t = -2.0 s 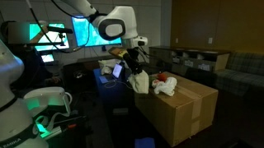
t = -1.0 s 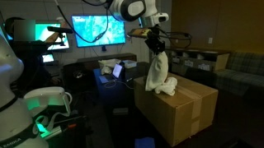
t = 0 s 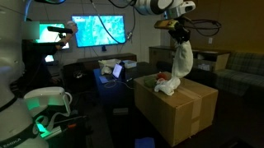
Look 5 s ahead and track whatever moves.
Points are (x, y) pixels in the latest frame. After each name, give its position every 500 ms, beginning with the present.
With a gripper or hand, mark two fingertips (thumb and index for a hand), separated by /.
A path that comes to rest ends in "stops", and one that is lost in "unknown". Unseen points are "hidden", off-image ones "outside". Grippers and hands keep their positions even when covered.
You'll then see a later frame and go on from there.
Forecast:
cream cloth towel: (183, 60) (184, 70) (186, 77) (186, 80) stops
human hand holding controller: (73, 27)/(76, 27) (77, 34)/(80, 33) (76, 38)/(80, 37) outside outside (59, 38)/(63, 37) (58, 39)/(61, 38) (58, 40)/(62, 39) (59, 42)/(63, 42) (62, 45)/(66, 44) (65, 45)/(69, 44)
gripper: (182, 45)/(181, 44) (185, 56)/(183, 56) (182, 69)/(180, 69) (183, 71)/(177, 69) (183, 64)/(172, 61) (169, 66)/(159, 63) (159, 71)/(149, 69) (155, 74)/(146, 72) (154, 74)/(145, 72) (152, 71)/(143, 69) (152, 71)/(143, 69)

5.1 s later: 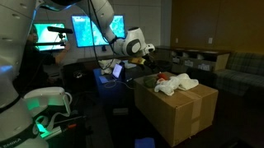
red plush radish with green leaves: (156, 80) (157, 80) (158, 79) (157, 80) (156, 80) (156, 80) (156, 80) (156, 80) (150, 81) (144, 81) (139, 85)
human hand holding controller: (66, 44)/(70, 44) (67, 45)/(70, 44) (67, 45)/(71, 45) (67, 45)/(71, 45) (68, 45)/(71, 45) (69, 47)/(73, 46) (68, 47)/(72, 46) (66, 46)/(70, 46) (59, 44)/(63, 43) (52, 41)/(56, 40) (49, 42)/(53, 42)
gripper: (153, 72)/(144, 70) (156, 75)/(147, 73) (161, 75)/(151, 73) (165, 74)/(155, 72) (167, 74)/(157, 73) (168, 78)/(158, 76) (170, 80)/(160, 78) (166, 80)/(162, 79) (163, 78)/(162, 78) (156, 77)/(154, 77) (145, 81)/(143, 81)

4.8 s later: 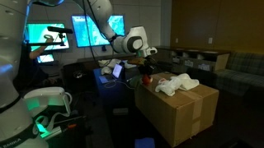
red plush radish with green leaves: (141, 81) (135, 91) (129, 102) (125, 111) (123, 116) (123, 118) stops
human hand holding controller: (48, 39)/(52, 39) (51, 47)/(55, 46) (53, 54)/(57, 54) (54, 60)/(58, 60) (54, 61)/(58, 61) (53, 59)/(57, 59) (52, 58)/(57, 57) (52, 58)/(57, 58) (53, 59)/(57, 59) (53, 61)/(58, 61) (54, 63)/(58, 62)
gripper: (149, 79)/(148, 79) (139, 87)/(137, 86) (134, 99)/(133, 98) (133, 111)/(132, 110) (130, 115)/(128, 113) (132, 115)/(128, 110) (134, 110)/(128, 106) (130, 107)/(124, 103) (123, 107)/(118, 102) (118, 106)/(113, 101) (117, 108)/(113, 101)

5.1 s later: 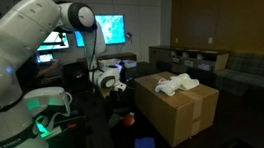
human hand holding controller: (54, 63)/(59, 62) (55, 64)/(59, 64) (55, 65)/(59, 64) (55, 65)/(59, 65) (55, 65)/(59, 65) (54, 64)/(58, 64) (54, 64)/(58, 64) (54, 65)/(57, 64) (53, 65)/(57, 64) (51, 63)/(55, 63) (49, 61)/(53, 60)
gripper: (117, 108)/(113, 102) (116, 110)/(111, 103) (118, 110)/(113, 104) (122, 111)/(117, 105) (124, 111)/(118, 106) (126, 112)/(119, 107) (126, 113)/(119, 108) (126, 113)/(119, 109) (125, 113)/(122, 111) (120, 112)/(119, 112) (111, 109)/(111, 108)

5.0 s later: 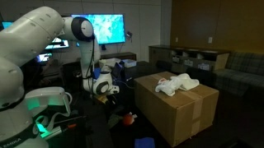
human hand holding controller: (49, 61)/(53, 60) (52, 59)/(56, 59) (52, 61)/(56, 60) (52, 62)/(56, 62) (53, 64)/(57, 63) (54, 65)/(58, 65) (55, 66)/(59, 65) (55, 65)/(58, 65) (54, 65)/(58, 64) (53, 64)/(57, 63) (53, 63)/(57, 63)
gripper: (111, 109)/(111, 108) (111, 100)/(111, 100) (117, 102)/(115, 101) (119, 105)/(112, 103) (121, 108)/(113, 106) (123, 111)/(114, 108) stops

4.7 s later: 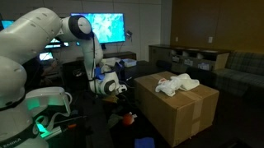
dark grey whiteboard eraser: (118, 110) (118, 110) (118, 110) (118, 110) (118, 111) (118, 111) (119, 111) (118, 109) (122, 100) (125, 90) (128, 81)
human hand holding controller: (53, 63)/(57, 62) (53, 63)/(57, 63) (54, 64)/(57, 63) (54, 64)/(58, 64) (55, 66)/(59, 65) (55, 66)/(59, 66) (54, 63)/(58, 62) (52, 57)/(56, 56) (51, 49)/(55, 49) (52, 43)/(56, 42) (55, 41)/(59, 41)
gripper: (125, 109)/(117, 108) (123, 109)/(114, 107) (123, 109)/(114, 107) (123, 110)/(115, 108) (122, 113)/(114, 110) (122, 114)/(115, 112) (123, 114)/(117, 112) (122, 111)/(117, 110) (123, 103)/(118, 102) (127, 93)/(122, 92) (130, 82)/(125, 81)

